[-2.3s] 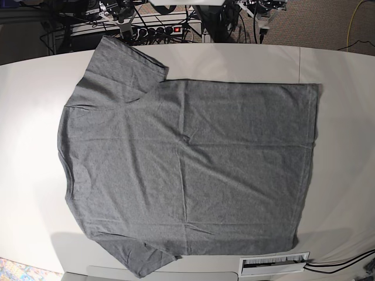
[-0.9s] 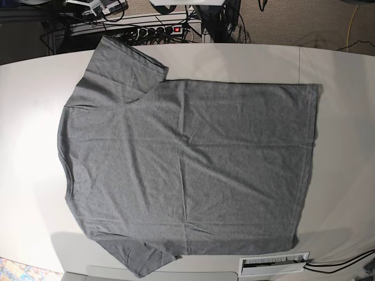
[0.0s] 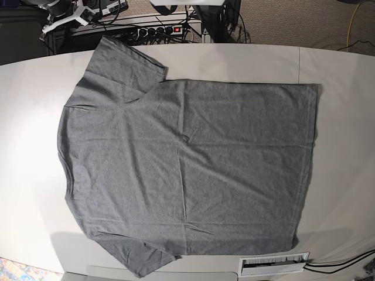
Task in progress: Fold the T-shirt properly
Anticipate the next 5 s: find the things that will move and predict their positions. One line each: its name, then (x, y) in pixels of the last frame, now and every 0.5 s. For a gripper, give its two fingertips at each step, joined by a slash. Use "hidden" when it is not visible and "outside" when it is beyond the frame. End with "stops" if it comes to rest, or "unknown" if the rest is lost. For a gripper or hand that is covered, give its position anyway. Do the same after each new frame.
grey T-shirt: (180, 159) (180, 159) (180, 159) (180, 159) (180, 159) (180, 159) (180, 158) (180, 157) (179, 157) (179, 156) (178, 148)
robot's left gripper: outside (282, 10)/(281, 10) (280, 47)/(279, 46) (291, 77)/(286, 70) (308, 85)/(306, 77) (305, 96)/(302, 87) (306, 92)/(306, 91) (293, 82)/(292, 81) (290, 82)/(290, 81) (290, 82)/(290, 81) (292, 77)/(291, 76)
robot's right gripper: (69, 24)/(68, 24) (74, 47)/(73, 47) (70, 66)/(70, 66) (78, 57)/(76, 61) (80, 54)/(77, 58) (80, 54)/(76, 61) (87, 46)/(79, 60) (99, 46)/(90, 60) (107, 45)/(99, 59) (106, 49)/(102, 57) (100, 46)/(99, 47)

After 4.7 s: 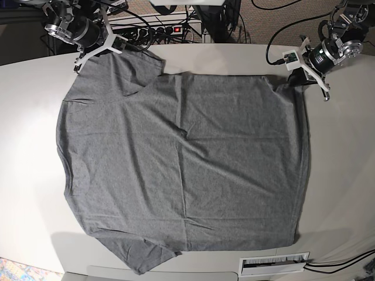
grey T-shirt: (179, 155) (177, 143) (178, 129) (183, 126) (182, 138) (181, 148) (180, 159) (180, 165) stops
robot's left gripper: (290, 82)/(290, 81) (296, 70)/(295, 69) (301, 49)/(300, 48) (315, 50)/(315, 49) (312, 103)/(312, 103) (324, 145)/(323, 144) (322, 141)/(321, 140) (317, 151)/(316, 150) (315, 151)/(308, 144) (288, 122)/(287, 122) (278, 117)/(277, 116)
robot's right gripper: (104, 49)/(102, 51) (98, 36)/(97, 37) (88, 25)/(87, 26) (65, 36)/(64, 37) (73, 83)/(72, 84) (70, 116)/(69, 117) (62, 141)/(61, 142) (57, 166)/(55, 167) (62, 161)/(51, 166) (84, 119)/(74, 124) (85, 90)/(76, 96)

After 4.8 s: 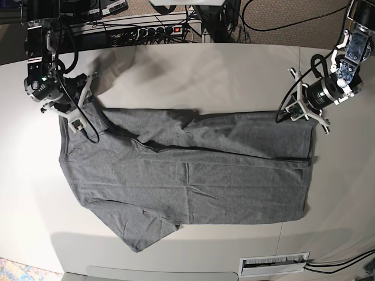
grey T-shirt: (180, 168) (180, 168) (181, 168) (180, 169) (174, 167) (169, 165) (168, 164) (169, 164) (169, 164) (176, 157) (186, 142)
robot's left gripper: (283, 118)/(283, 117) (276, 117)/(276, 116) (276, 117)/(275, 116) (278, 110)/(277, 109) (278, 110)/(278, 109) (279, 110)/(278, 109) (273, 117)/(272, 116) (281, 145)/(281, 144) (284, 128)/(283, 127) (296, 115)/(296, 114) (306, 90)/(306, 90)
robot's right gripper: (88, 94)/(78, 99) (78, 95)/(69, 100) (78, 107)/(77, 108) (57, 130)/(56, 130) (36, 126)/(27, 132) (18, 127)/(9, 134) (58, 127)/(50, 131) (68, 134)/(68, 134) (65, 115)/(64, 115) (75, 101)/(75, 101) (91, 73)/(91, 73)

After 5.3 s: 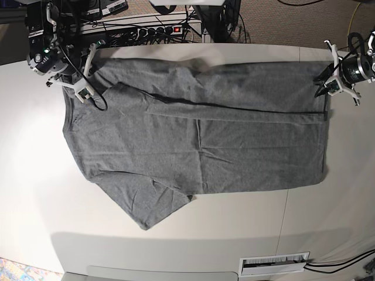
grey T-shirt: (190, 129) (192, 125) (196, 118) (198, 116) (198, 116) (198, 117) (198, 117) (198, 117) (198, 117) (199, 117) (202, 119)
robot's left gripper: (313, 75)/(313, 74) (317, 70)/(317, 70) (327, 67)/(326, 66) (327, 71)/(327, 71) (319, 102)/(319, 102) (329, 163)/(329, 162) (336, 185)/(328, 183) (326, 174)/(318, 173) (313, 172)/(312, 171) (327, 184)/(326, 184) (331, 183)/(330, 182)
robot's right gripper: (90, 61)/(90, 62) (87, 60)/(87, 61) (87, 61)/(87, 61) (83, 64)/(83, 64) (67, 88)/(66, 88) (73, 112)/(72, 112) (77, 109)/(69, 113) (77, 109)/(69, 112) (68, 140)/(60, 142) (93, 171)/(82, 176) (98, 166)/(88, 171)

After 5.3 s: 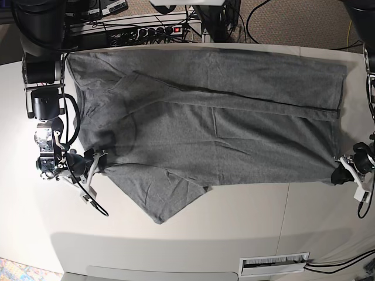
grey T-shirt: (203, 119) (205, 121) (208, 116) (206, 106) (200, 96) (195, 90) stops
robot's left gripper: (333, 182)/(332, 182) (340, 184)/(339, 184) (349, 178)/(349, 178) (353, 142)/(353, 142) (353, 109)/(352, 109) (347, 95)/(345, 95) (352, 117)/(346, 115) (339, 119)/(333, 117) (326, 114)/(320, 112) (320, 107)/(314, 105) (320, 107)/(315, 105)
robot's right gripper: (98, 162)/(90, 165) (97, 168)/(96, 169) (92, 153)/(91, 153) (90, 134)/(90, 135) (80, 114)/(79, 115) (80, 110)/(79, 110) (82, 116)/(72, 123) (104, 146)/(93, 153) (116, 160)/(105, 164) (136, 154)/(127, 160) (132, 149)/(131, 150)

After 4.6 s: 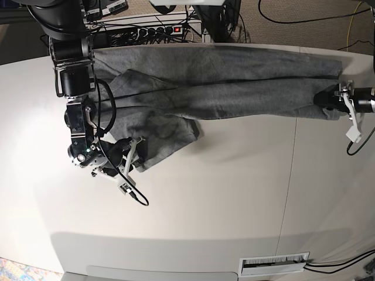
grey T-shirt: (193, 90) (193, 88) (193, 86) (193, 84) (193, 83) (193, 83) (193, 83) (193, 82) (194, 82) (202, 93) (210, 107)
robot's left gripper: (320, 107)/(314, 105) (320, 107)/(315, 105) (319, 107)/(314, 105) (306, 103)/(301, 102) (301, 105)/(296, 103) (302, 109)/(297, 107) (302, 108)/(297, 107) (301, 108)/(297, 107) (298, 102)/(298, 101) (305, 111)/(304, 111) (318, 123)/(317, 122)
robot's right gripper: (136, 152)/(126, 159) (133, 149)/(132, 149) (132, 132)/(131, 133) (128, 101)/(128, 102) (114, 75)/(113, 76) (84, 86)/(83, 86) (55, 92)/(49, 95) (92, 89)/(91, 89) (91, 82)/(90, 82) (116, 100)/(115, 100) (115, 104)/(115, 105)

